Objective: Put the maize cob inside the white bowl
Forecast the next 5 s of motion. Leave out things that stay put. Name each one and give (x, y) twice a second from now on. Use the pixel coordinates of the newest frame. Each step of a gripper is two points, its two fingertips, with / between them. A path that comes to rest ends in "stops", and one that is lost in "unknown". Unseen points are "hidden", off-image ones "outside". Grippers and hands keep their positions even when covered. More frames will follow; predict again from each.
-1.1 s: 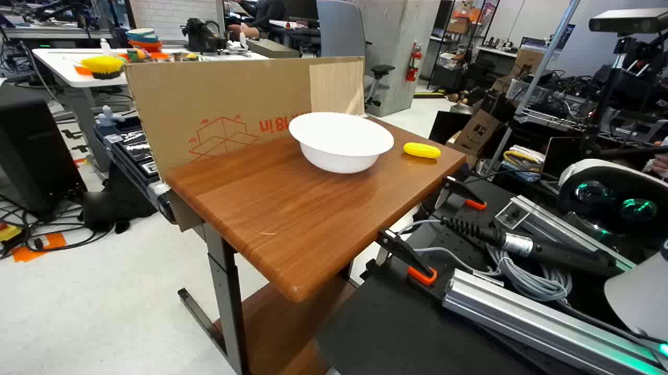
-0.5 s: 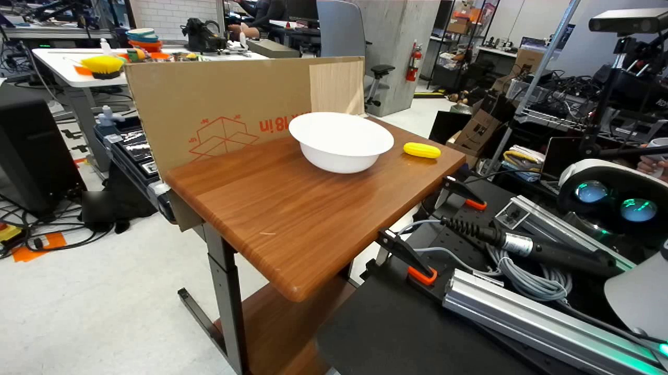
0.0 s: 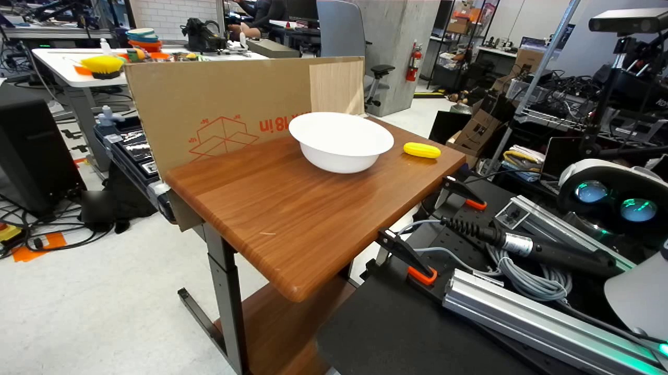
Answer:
gripper: outside (459, 8)/outside (457, 16)/(453, 6) (454, 33)/(464, 33) (429, 49)/(440, 56) (425, 83)/(425, 89) (427, 91)/(425, 98) (422, 105)/(420, 114) (423, 133)/(418, 143) (422, 144)/(415, 151) (418, 145)/(415, 147)

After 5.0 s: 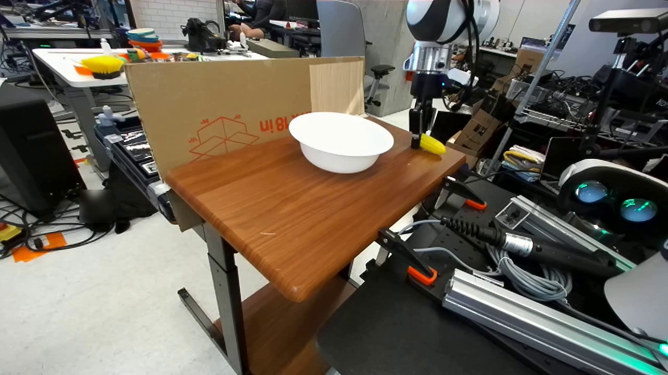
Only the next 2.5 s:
yellow maize cob: (429, 144) (417, 134) (386, 98) (368, 101) (361, 119) (359, 130)
gripper: (418, 145)/(415, 147) (406, 137)/(402, 139) (373, 101)/(370, 101) (349, 100)/(345, 101) (347, 127)/(343, 128) (347, 132)/(340, 134)

